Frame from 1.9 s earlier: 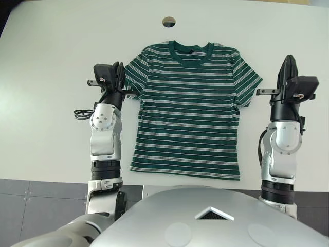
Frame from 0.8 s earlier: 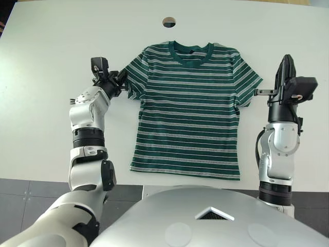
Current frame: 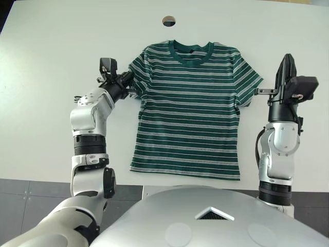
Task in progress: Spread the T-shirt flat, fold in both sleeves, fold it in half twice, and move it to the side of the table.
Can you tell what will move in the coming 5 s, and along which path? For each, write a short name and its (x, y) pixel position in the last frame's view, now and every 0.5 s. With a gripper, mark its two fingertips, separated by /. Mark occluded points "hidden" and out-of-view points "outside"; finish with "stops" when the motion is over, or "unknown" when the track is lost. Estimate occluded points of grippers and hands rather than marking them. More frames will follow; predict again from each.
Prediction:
left gripper: (132, 73)/(134, 72) (171, 67)/(174, 70) (175, 57)/(183, 60) (159, 28)/(170, 30) (146, 14)/(158, 15) (143, 17)/(155, 17) (140, 18)/(152, 18) (139, 19)/(151, 19) (105, 38)/(118, 40) (108, 90)/(118, 104) (136, 127)/(132, 141)
right gripper: (287, 54)/(290, 54) (280, 58)/(283, 58) (271, 68)/(274, 70) (259, 76)/(262, 76) (251, 79)/(254, 77) (241, 76)/(243, 74) (226, 70)/(229, 68) (212, 71)/(215, 68) (217, 73)/(228, 57) (245, 110)/(242, 123) (240, 136)/(243, 149)

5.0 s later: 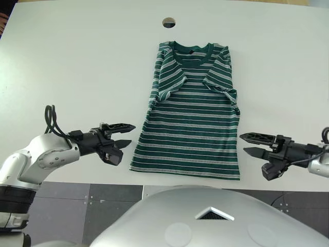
green striped T-shirt: (190, 113) (190, 113) (190, 113) (191, 113) (192, 113) (191, 116) (189, 123) (189, 113) (186, 96) (181, 88) (179, 86)
left gripper: (136, 127)/(132, 141) (147, 130)/(142, 144) (152, 132)/(147, 146) (156, 135)/(151, 147) (159, 141)/(156, 147) (154, 147)/(153, 150) (148, 158)/(147, 161) (147, 131)/(147, 134) (145, 90)/(145, 93) (142, 71)/(142, 74) (141, 61)/(141, 64)
right gripper: (240, 136)/(243, 149) (234, 139)/(238, 151) (235, 144)/(241, 155) (227, 151)/(235, 161) (223, 156)/(228, 162) (227, 162)/(229, 164) (233, 160)/(235, 163) (237, 124)/(238, 128) (232, 89)/(233, 91) (227, 74)/(234, 69) (209, 74)/(217, 64)

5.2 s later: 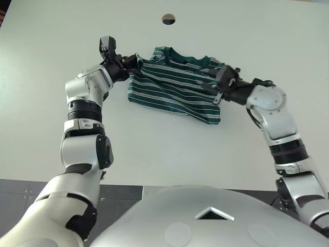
green striped T-shirt: (179, 85) (177, 85) (177, 85) (182, 91) (188, 98) (189, 99) (194, 97) (195, 97) (191, 101) (185, 105) (185, 106)
left gripper: (139, 58)/(140, 61) (135, 51)/(137, 55) (130, 51)/(132, 55) (138, 62)/(140, 65) (161, 82)/(162, 85) (172, 100)/(172, 103) (175, 106)/(175, 109) (172, 104)/(173, 107) (166, 98)/(167, 101) (160, 83)/(162, 86) (147, 58)/(151, 66)
right gripper: (196, 81)/(199, 70) (184, 92)/(186, 88) (184, 97)/(185, 94) (188, 105)/(189, 101) (189, 110)/(190, 107) (181, 99)/(182, 95) (202, 82)/(204, 79) (219, 80)/(220, 77) (220, 101)/(221, 98) (217, 128)/(217, 126) (228, 111)/(228, 116)

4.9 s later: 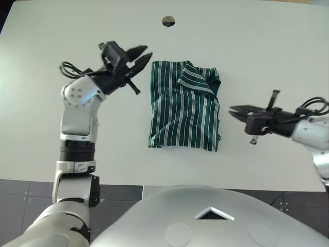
green striped T-shirt: (185, 106) (185, 106) (185, 107) (186, 109) (187, 115) (189, 107) (188, 99) (185, 92) (185, 92) (184, 91) (252, 106)
left gripper: (147, 46)/(152, 53) (147, 106)/(147, 117) (156, 123)/(154, 132) (166, 130)/(164, 133) (161, 129)/(160, 133) (157, 104)/(157, 108) (166, 84)/(166, 90) (159, 69)/(161, 72) (109, 10)/(113, 10) (134, 26)/(137, 27) (134, 27)/(137, 28)
right gripper: (230, 107)/(229, 112) (222, 125)/(226, 134) (216, 131)/(220, 139) (211, 135)/(214, 138) (213, 137)/(215, 142) (218, 119)/(219, 123) (215, 98)/(217, 93) (233, 61)/(237, 60) (178, 81)/(180, 77) (175, 86)/(177, 84) (246, 101)/(248, 98)

